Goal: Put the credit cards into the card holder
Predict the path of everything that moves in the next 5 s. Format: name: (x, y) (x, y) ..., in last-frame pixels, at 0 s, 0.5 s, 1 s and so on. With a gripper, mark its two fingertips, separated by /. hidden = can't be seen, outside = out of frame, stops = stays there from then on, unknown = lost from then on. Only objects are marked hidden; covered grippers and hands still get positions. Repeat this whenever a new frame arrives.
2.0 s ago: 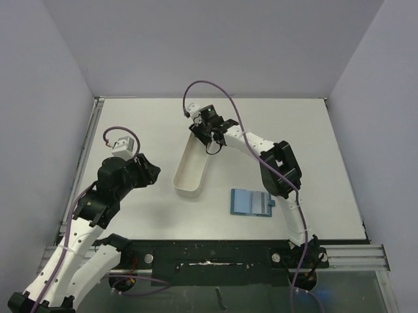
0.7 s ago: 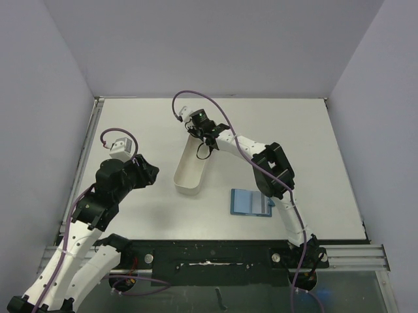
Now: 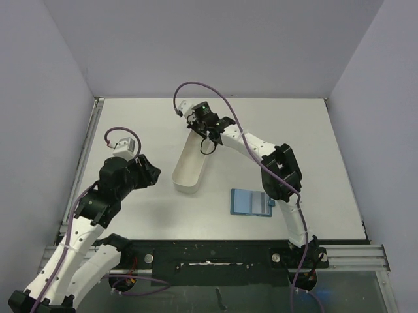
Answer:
silver credit card: hidden hidden hidden hidden hidden hidden hidden hidden hidden (211, 132) (233, 164)
grey card with black stripe: hidden hidden (204, 131) (204, 133) (202, 140) (202, 142) (202, 141) stops
robot's left gripper: (151, 171)/(159, 170) (159, 175)/(166, 173) (159, 175)/(166, 173) (158, 174)/(165, 173) (156, 173)/(163, 172) (155, 174)/(163, 172) (155, 174)/(163, 173) (155, 174)/(163, 173) (156, 175)/(164, 174) (173, 176)/(175, 176) (202, 191)/(203, 191)
robot's right gripper: (203, 127)/(203, 127) (206, 124)/(206, 124) (207, 129)/(207, 129) (208, 130)/(209, 129) (207, 130)/(210, 126) (206, 131)/(208, 126) (206, 126)/(207, 124) (206, 125)/(206, 125) (206, 121)/(206, 121) (213, 141)/(213, 141) (237, 169)/(237, 169)

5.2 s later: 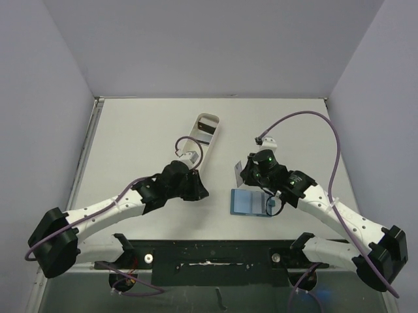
silver credit card: (239, 173) (253, 187) (255, 199) (255, 200) (252, 200) (251, 201) (250, 200) (249, 202) (247, 203) (247, 204) (244, 205)
robot's left gripper: (208, 194)/(208, 194) (226, 197)/(226, 197) (231, 203)/(231, 203) (231, 206)/(231, 206) stops
robot's right gripper: (242, 174)/(242, 174) (255, 188)/(255, 188) (257, 198)/(257, 198) (256, 199)/(256, 199) (253, 200)/(253, 200) (251, 201)/(251, 201) (250, 200)/(250, 200) (250, 203)/(251, 203) (250, 202)/(251, 203) (249, 205)/(250, 206) (245, 207)/(248, 208)

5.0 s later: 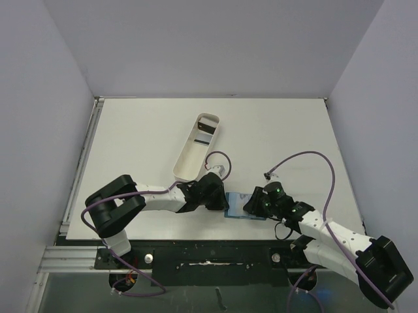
robot's left gripper: (229, 207)/(229, 207) (229, 209)/(229, 209) (230, 209)/(230, 209) (223, 199)/(230, 199) (182, 153)/(195, 147) (184, 132)/(192, 125) (198, 130)/(202, 124) (202, 129)/(206, 124) stops
robot's right gripper: (244, 208)/(247, 209) (243, 206)/(248, 207) (240, 207)/(244, 207) (238, 201)/(244, 201) (235, 184)/(250, 184) (235, 182)/(251, 181) stops

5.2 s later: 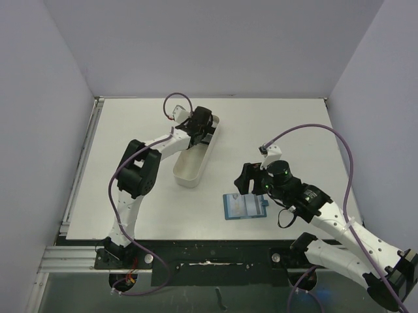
black credit card: (206, 128) hidden hidden hidden hidden hidden hidden hidden (208, 124) (211, 125) (222, 157)
robot's left gripper: (205, 128)/(208, 124) (209, 129)/(211, 125) (209, 126)/(210, 124) (209, 124)/(210, 124) (208, 125)/(209, 125) (208, 125)/(209, 124) (208, 124)/(208, 124) (208, 117)/(208, 117) (206, 119)/(206, 119) (207, 126)/(207, 126) (217, 161)/(217, 161)
robot's right gripper: (236, 182)/(252, 179) (238, 182)/(254, 179) (239, 182)/(255, 180) (238, 182)/(255, 180) (238, 182)/(255, 180) (237, 183)/(254, 181) (237, 183)/(254, 181) (237, 183)/(254, 181) (237, 183)/(254, 181) (238, 183)/(254, 183) (255, 185)/(270, 188)

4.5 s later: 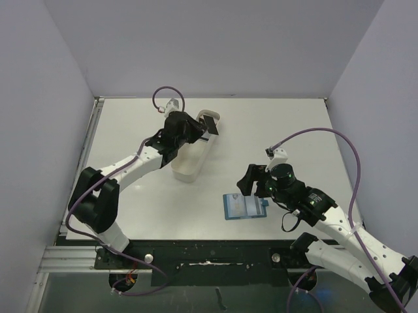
blue card holder: (245, 206) (245, 206) (245, 206) (242, 206) (239, 206) (239, 206) (239, 206) (238, 205) stops
silver credit card: (236, 206) (236, 206) (236, 206) (233, 206) (231, 206) (231, 206) (231, 206) (229, 204) stops
black credit card: (211, 125) (222, 157) (232, 187) (229, 192) (228, 196) (232, 204) (234, 204) (235, 203) stops
robot's left gripper: (207, 127)/(207, 127) (218, 163)/(218, 163) (227, 186)/(227, 186) (224, 191)/(224, 191) (224, 195)/(224, 195) (228, 203)/(228, 203) (229, 205)/(229, 205) (230, 204)/(230, 204) (229, 203)/(229, 203) (232, 203)/(232, 203) (233, 205)/(233, 205)
robot's right gripper: (238, 183)/(255, 183) (256, 185)/(270, 188) (257, 195)/(270, 198) (256, 201)/(264, 204) (247, 206)/(253, 207) (251, 205)/(258, 206) (253, 207)/(258, 208) (251, 208)/(256, 209) stops

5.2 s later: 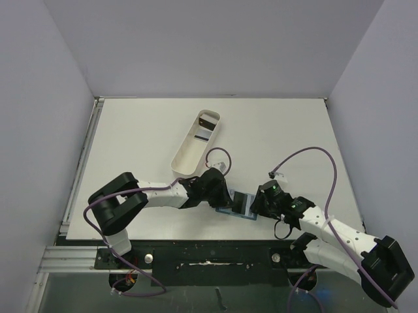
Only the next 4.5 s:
black credit card: (239, 203) (240, 203) (245, 203) stops
robot's left gripper: (234, 205)/(234, 205) (234, 206)/(236, 205) (239, 205)/(240, 205) (239, 204)/(243, 204) (240, 203)/(244, 203) (242, 203)/(246, 203) (240, 198)/(245, 198) (243, 196)/(248, 196) (247, 197)/(252, 196) (233, 188)/(242, 187)

